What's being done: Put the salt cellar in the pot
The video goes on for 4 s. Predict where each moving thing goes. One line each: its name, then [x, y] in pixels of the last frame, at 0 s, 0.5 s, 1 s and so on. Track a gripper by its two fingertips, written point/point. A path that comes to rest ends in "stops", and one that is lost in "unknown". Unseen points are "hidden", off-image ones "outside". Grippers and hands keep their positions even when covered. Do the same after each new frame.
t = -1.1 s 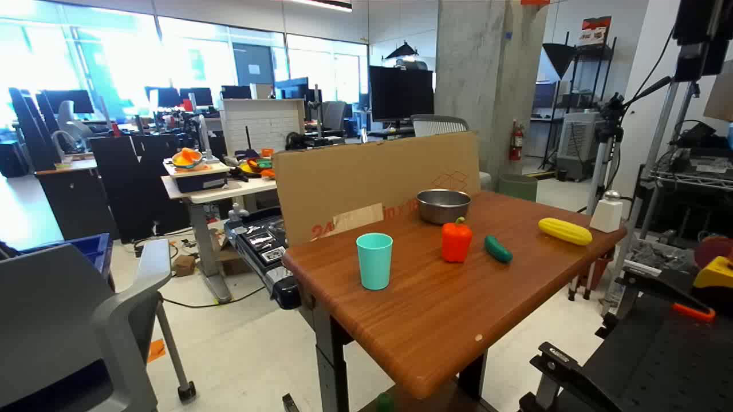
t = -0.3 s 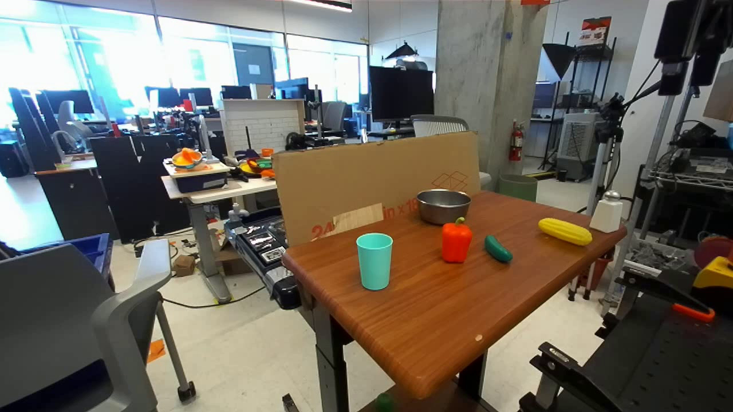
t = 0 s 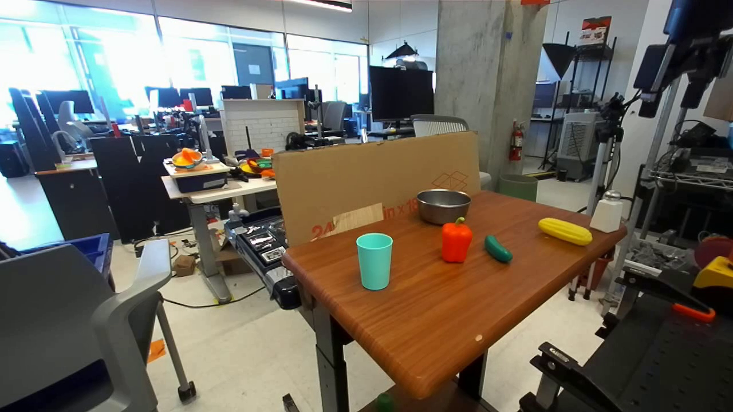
white salt cellar: [607, 212] [607, 212] [607, 212] [604, 211] [584, 205] [516, 189] [460, 184] [448, 192] [437, 200]
gripper: [688, 108]/[649, 117] [682, 164]/[639, 172] [642, 192]/[601, 194] [631, 203]/[604, 204] [605, 207]/[592, 209] [520, 174]/[509, 177] [464, 189]/[455, 191] [444, 196]/[431, 199] [454, 181]/[427, 187]

